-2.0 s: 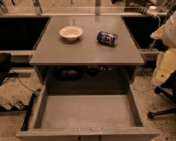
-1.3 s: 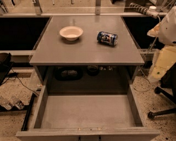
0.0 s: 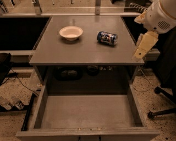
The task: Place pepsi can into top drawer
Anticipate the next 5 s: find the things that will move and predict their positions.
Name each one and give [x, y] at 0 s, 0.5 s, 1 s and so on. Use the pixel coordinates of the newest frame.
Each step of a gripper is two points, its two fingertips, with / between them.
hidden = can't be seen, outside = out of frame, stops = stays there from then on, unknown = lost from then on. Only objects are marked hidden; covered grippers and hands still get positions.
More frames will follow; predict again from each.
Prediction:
robot gripper: [135, 59]/[135, 20] [130, 52]/[130, 13] [124, 44]/[126, 6] [120, 44]/[122, 9] [116, 44]/[118, 12] [113, 44]/[116, 15] [110, 42]/[117, 16] [109, 43]/[117, 20] [107, 45]/[115, 24] [106, 47]/[112, 27] [105, 48]/[111, 29]

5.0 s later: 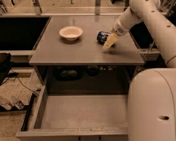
blue pepsi can: [107, 39] [105, 40] [104, 39] [104, 40] [107, 40] [113, 44] [119, 48] [119, 64] [113, 86] [110, 90] [107, 93]
robot gripper: [105, 48]/[111, 29] [105, 45]/[108, 34] [105, 44]/[108, 34] [106, 45]/[109, 34] [109, 45]/[111, 34] [115, 49]/[118, 37] [122, 55]/[124, 42] [120, 72]/[125, 58] [114, 94]/[118, 81] [111, 97]/[115, 84] [108, 100]/[111, 87]

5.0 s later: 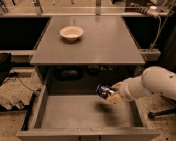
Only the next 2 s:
blue pepsi can: [107, 93] [104, 96] [101, 98] [102, 99] [102, 100]
robot gripper: [108, 100]/[111, 87] [105, 102]/[109, 90] [102, 105]/[106, 93] stops

